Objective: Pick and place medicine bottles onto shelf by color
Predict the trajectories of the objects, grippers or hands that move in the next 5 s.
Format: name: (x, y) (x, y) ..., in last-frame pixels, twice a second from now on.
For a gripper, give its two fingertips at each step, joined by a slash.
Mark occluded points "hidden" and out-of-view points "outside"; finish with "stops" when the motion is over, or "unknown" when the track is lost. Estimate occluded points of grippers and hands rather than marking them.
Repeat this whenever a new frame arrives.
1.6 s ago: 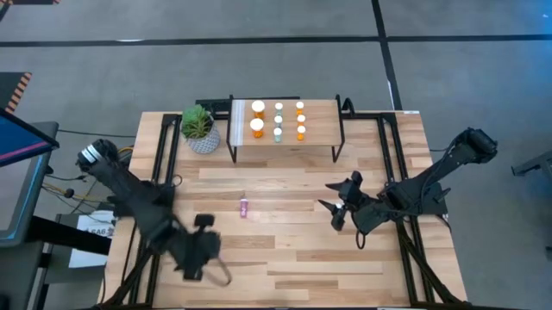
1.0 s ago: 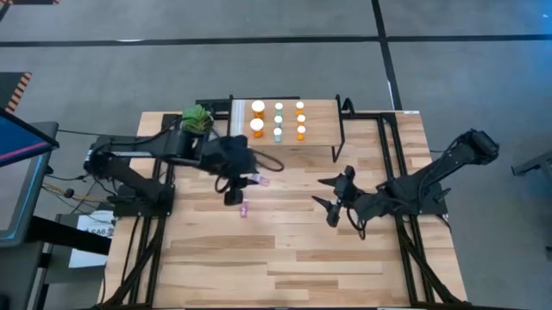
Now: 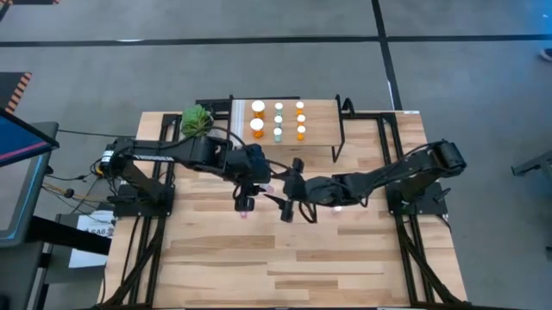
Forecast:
pink bottle with white cap: (266, 187) (266, 187) (266, 186) (285, 165) (311, 131) (319, 110) (319, 108) (317, 110) (315, 111) stops
robot's left gripper: (265, 182)/(264, 189) (265, 184)/(264, 190) (266, 182)/(265, 190) (250, 156)/(251, 172) (241, 156)/(243, 173) (242, 166)/(244, 182) stops
robot's right gripper: (264, 194)/(269, 176) (265, 194)/(268, 183) (266, 192)/(267, 185) (275, 178)/(277, 172) (306, 133)/(310, 129) (314, 114)/(319, 111) (313, 112)/(317, 110) (312, 113)/(317, 111) (311, 114)/(318, 111) stops

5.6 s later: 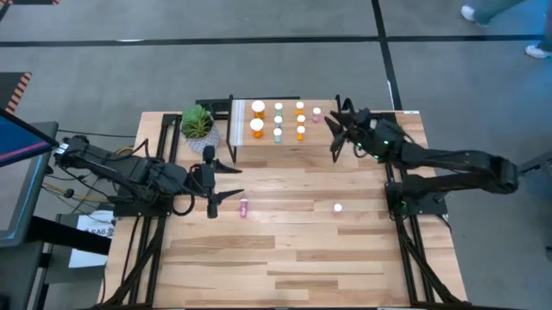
robot's left gripper: (243, 171)/(244, 188) (247, 184)/(248, 200) (245, 192)/(245, 208) (248, 196)/(248, 211) stops
robot's right gripper: (324, 115)/(330, 110) (327, 177)/(329, 168) (337, 212)/(338, 202) (337, 213)/(339, 201) (336, 213)/(338, 205) (337, 212)/(338, 204) (325, 196)/(326, 188) (323, 169)/(325, 162) (325, 147)/(328, 141) (311, 133)/(315, 126) (311, 126)/(315, 120)

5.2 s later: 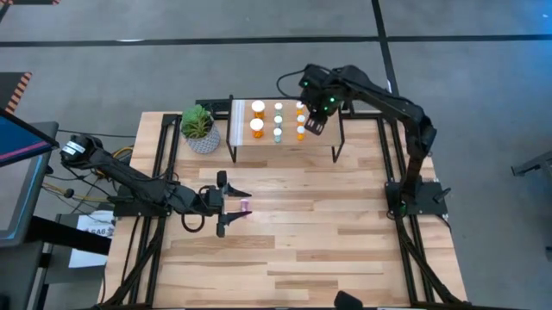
robot's right gripper: (314, 122)/(317, 116) (314, 125)/(318, 119) (314, 126)/(318, 120) (314, 126)/(318, 119) (314, 126)/(318, 119) (315, 127)/(319, 120) (315, 129)/(319, 122) (318, 132)/(324, 121) (325, 122)/(333, 110) (323, 138)/(329, 122) (321, 171)/(326, 157)

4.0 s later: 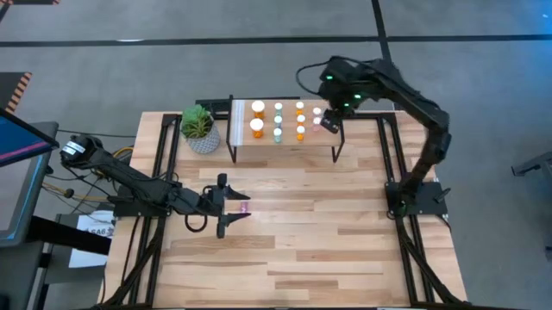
pink bottle with white cap: (244, 208) (244, 208) (244, 208) (244, 208) (244, 207) (249, 208) (275, 211) (278, 206) stops
robot's left gripper: (251, 199)/(251, 214) (251, 200)/(253, 213) (246, 204)/(252, 214) (238, 200)/(246, 208) (238, 206)/(246, 213) (241, 208)/(244, 212) (275, 212)/(275, 218) (279, 205)/(278, 212) stops
robot's right gripper: (325, 122)/(333, 110) (323, 138)/(329, 122) (321, 171)/(326, 157) (316, 192)/(320, 178) (314, 194)/(317, 179) (314, 194)/(318, 179) (309, 198)/(309, 182) (298, 203)/(297, 186) (283, 211)/(281, 193) (280, 211)/(278, 195) (280, 209)/(278, 200)

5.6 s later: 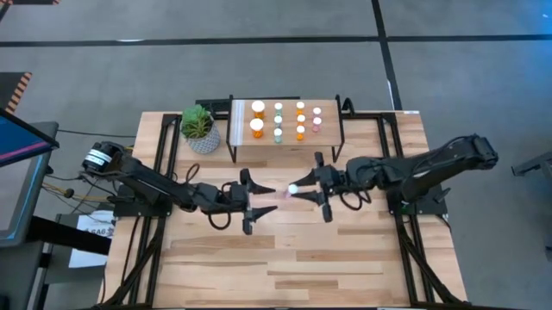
pink bottle with white cap: (291, 191) (305, 161) (317, 135) stops
robot's left gripper: (277, 193)/(278, 207) (268, 189)/(270, 205) (267, 191)/(269, 207) (267, 192)/(269, 208) (267, 192)/(269, 208) (267, 192)/(269, 208) (267, 192)/(269, 208) (267, 192)/(269, 208) (267, 192)/(269, 208) (267, 192)/(269, 208) (257, 189)/(259, 205)
robot's right gripper: (290, 197)/(289, 188) (308, 155)/(311, 148) (313, 137)/(318, 131) (312, 138)/(316, 132) (314, 133)/(319, 127) (311, 134)/(316, 129) (310, 136)/(315, 131) (312, 137)/(317, 132) (313, 136)/(319, 131) (311, 140)/(319, 132) (329, 153)/(336, 144)

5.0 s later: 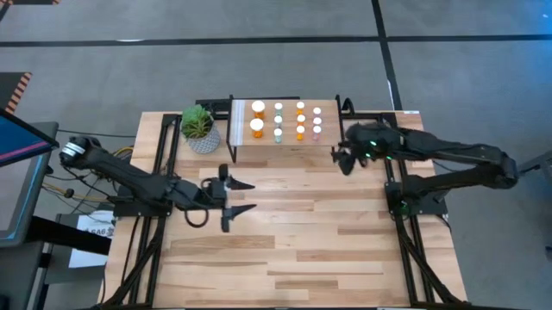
robot's left gripper: (257, 189)/(259, 205) (231, 184)/(231, 201) (231, 164)/(233, 179) (212, 161)/(213, 168) (210, 171)/(210, 171) (209, 177)/(209, 177) (213, 185)/(213, 185) (214, 193)/(214, 193) (213, 199)/(213, 199) stops
robot's right gripper: (329, 153)/(336, 144) (337, 211)/(332, 193) (341, 186)/(339, 174) (358, 182)/(357, 180) (356, 187)/(356, 187) (348, 187)/(348, 187) (345, 172)/(345, 171) stops

